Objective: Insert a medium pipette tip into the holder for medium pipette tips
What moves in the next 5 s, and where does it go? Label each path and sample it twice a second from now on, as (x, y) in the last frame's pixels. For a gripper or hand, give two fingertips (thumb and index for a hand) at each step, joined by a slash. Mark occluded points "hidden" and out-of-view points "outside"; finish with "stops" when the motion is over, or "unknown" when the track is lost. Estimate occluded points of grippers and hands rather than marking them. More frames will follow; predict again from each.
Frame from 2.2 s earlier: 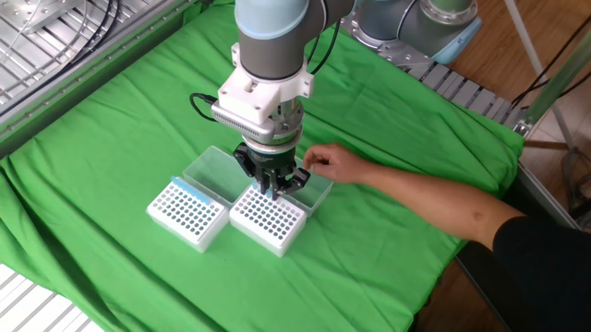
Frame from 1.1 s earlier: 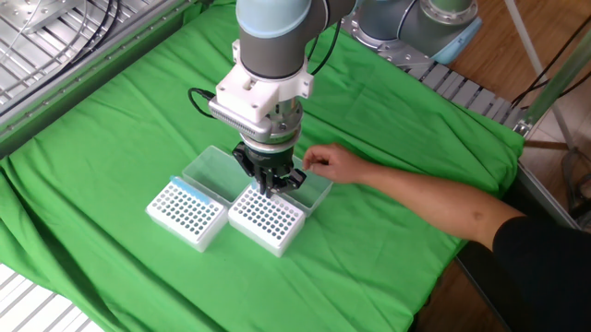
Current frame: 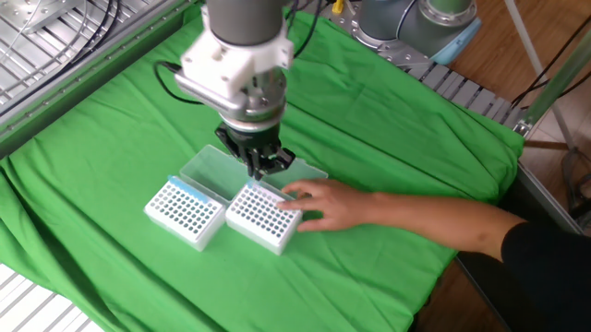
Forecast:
clear hinged tip box with white rack: (276, 202) (276, 209) (276, 215) (274, 218) stops
blue pipette tip: (255, 183) (237, 182) (219, 184) (202, 196) stops
blue pipette tip: (251, 186) (251, 194) (251, 201) (248, 203) (248, 204) (248, 207) stops
human hand: (298, 228)/(278, 205) (297, 235)/(278, 213) (296, 241)/(278, 220) (296, 243)/(276, 221) stops
gripper: (259, 174)/(258, 174) (247, 164)/(246, 163) (221, 174)/(220, 174) (206, 187)/(205, 187) (205, 192)/(204, 191) (206, 193)/(205, 193) (208, 193)/(206, 192) (208, 188)/(207, 188) (209, 186)/(207, 185) (217, 186)/(202, 181) (230, 188)/(215, 183)

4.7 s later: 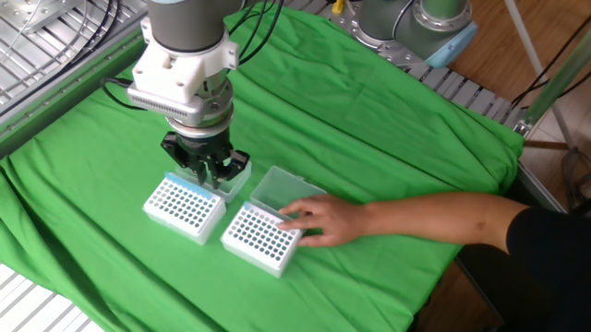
clear hinged tip box with white rack: (273, 220) (271, 221) (268, 219) (268, 219) (268, 219) (267, 221) (267, 222) (267, 220) (267, 222) (269, 232) (271, 240)
blue pipette tip: (248, 208) (244, 209) (241, 208) (241, 207) (241, 207) (239, 210) (239, 210) (241, 205) (235, 196) (221, 196) (208, 197)
human hand: (297, 243)/(278, 225) (295, 242)/(276, 224) (293, 239)/(274, 221) (293, 239)/(274, 221) (293, 239)/(274, 221) (293, 240)/(274, 225) (293, 240)/(274, 226) (294, 238)/(275, 223) (290, 231)/(272, 217) (273, 196)/(257, 184) (259, 173)/(247, 167)
gripper: (220, 186)/(204, 181) (240, 192)/(226, 186) (251, 200)/(237, 194) (250, 205)/(236, 199) (248, 208)/(235, 203) (245, 209)/(237, 206) (240, 206)/(239, 206) (241, 196)/(241, 196) (235, 186)/(234, 186) (223, 183)/(222, 183) (210, 188)/(210, 188)

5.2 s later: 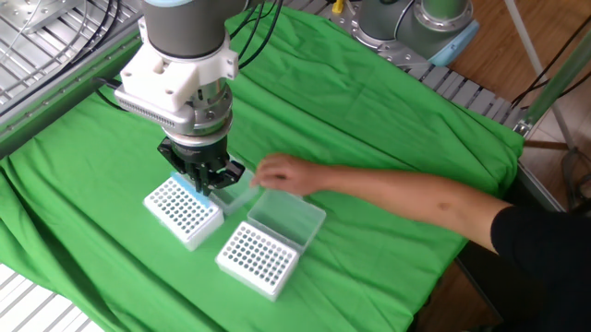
blue pipette tip: (205, 199) (203, 201) (203, 203) (204, 206) (204, 208) stops
human hand: (261, 183)/(251, 184) (261, 184)/(250, 185) (260, 184)/(250, 186) (260, 186)/(249, 188) (260, 186)/(249, 190) (260, 186)/(249, 189) (315, 241)/(303, 228) (371, 314)/(364, 299) outside outside outside
gripper: (207, 190)/(207, 190) (205, 193)/(204, 192) (205, 196)/(205, 195) (206, 198)/(205, 198) (207, 199)/(206, 199) (206, 201)/(205, 200) (219, 204)/(201, 198) (221, 190)/(204, 184) (212, 161)/(197, 154) (200, 147)/(187, 141) (199, 146)/(186, 139)

